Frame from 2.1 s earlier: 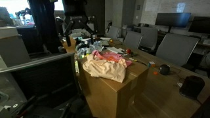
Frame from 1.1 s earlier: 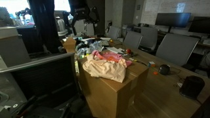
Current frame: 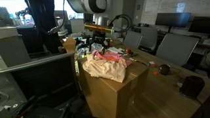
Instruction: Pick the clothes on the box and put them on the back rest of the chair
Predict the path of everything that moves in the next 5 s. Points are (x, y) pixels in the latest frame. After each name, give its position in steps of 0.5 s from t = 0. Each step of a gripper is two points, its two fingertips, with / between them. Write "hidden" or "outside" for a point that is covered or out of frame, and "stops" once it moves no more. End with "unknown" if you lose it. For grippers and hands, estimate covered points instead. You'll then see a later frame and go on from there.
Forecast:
peach shirt: (105, 69) (105, 69) (105, 69) (104, 69) (104, 69) (103, 68) (100, 62) (85, 58) (70, 59) (58, 58) (44, 55)
gripper: (104, 53)/(91, 51) (106, 60)/(95, 56) (104, 67)/(93, 63) (103, 68)/(94, 66) (101, 65)/(99, 65) (101, 57)/(101, 57) (96, 44)/(96, 44) (82, 22)/(82, 22) (62, 22)/(62, 22) (44, 22)/(44, 22) (39, 21)/(39, 21)

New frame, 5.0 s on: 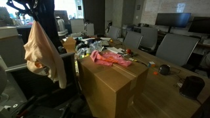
peach shirt: (44, 55) (43, 55) (34, 56) (24, 58) (21, 58) (23, 69) (24, 76) stops
gripper: (39, 21)/(39, 21) (29, 23)/(28, 23) (16, 30)/(16, 30) (10, 24)/(9, 24) (9, 24)/(9, 24) (29, 38)/(28, 38) (42, 39)/(35, 41) (69, 29)/(58, 35) (99, 27)/(86, 31) (106, 34)/(94, 32) (113, 47)/(103, 45)

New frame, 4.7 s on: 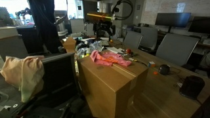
pink garment: (109, 59) (109, 59) (109, 59) (109, 59) (109, 59) (109, 59) (109, 59) (109, 58) (107, 54) (105, 44) (85, 44)
gripper: (109, 40)/(98, 38) (115, 52)/(105, 50) (113, 57)/(104, 54) (111, 61)/(102, 58) (111, 64)/(102, 61) (111, 63)/(103, 60) (108, 63)/(106, 62) (108, 61)/(107, 61) (108, 47)/(108, 47) (104, 29)/(104, 29) (91, 22)/(90, 22)

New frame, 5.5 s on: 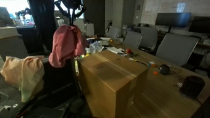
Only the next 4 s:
pink garment: (67, 44) (53, 52) (42, 57) (40, 54) (45, 55) (45, 57) (43, 58) (43, 60) (42, 60)
gripper: (73, 27)/(72, 27) (56, 34)/(55, 34) (43, 36)/(42, 36) (41, 33)/(40, 33) (43, 35)/(43, 35) (42, 38)/(41, 39) (40, 39)/(40, 39) (38, 38)/(36, 39) (49, 31)/(40, 35)

